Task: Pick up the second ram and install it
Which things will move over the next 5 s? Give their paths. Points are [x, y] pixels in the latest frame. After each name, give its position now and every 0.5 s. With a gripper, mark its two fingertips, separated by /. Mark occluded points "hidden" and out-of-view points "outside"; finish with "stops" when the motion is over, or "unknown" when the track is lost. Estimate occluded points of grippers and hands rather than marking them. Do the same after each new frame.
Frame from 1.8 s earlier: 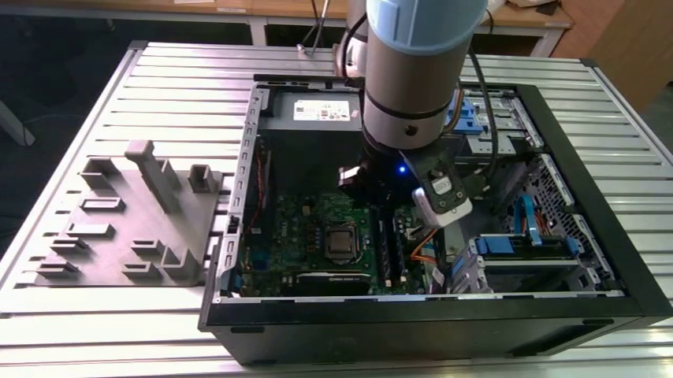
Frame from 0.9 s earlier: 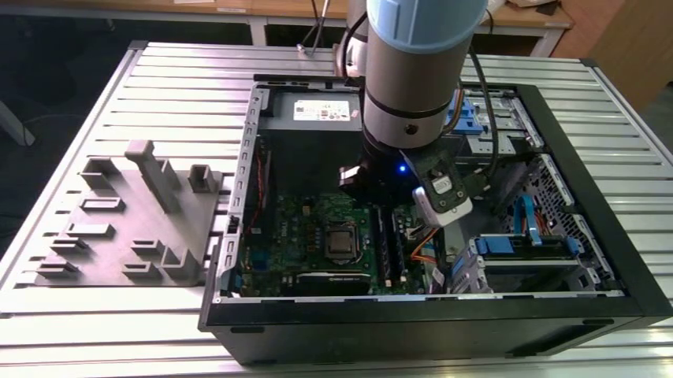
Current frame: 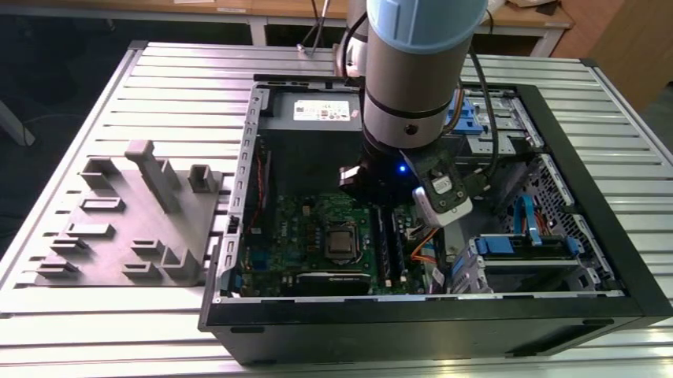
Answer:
gripper: [388, 213]/[388, 213] [388, 213]/[388, 213] [387, 212]/[387, 212] [386, 206]/[386, 206] [385, 198]/[385, 198] stops

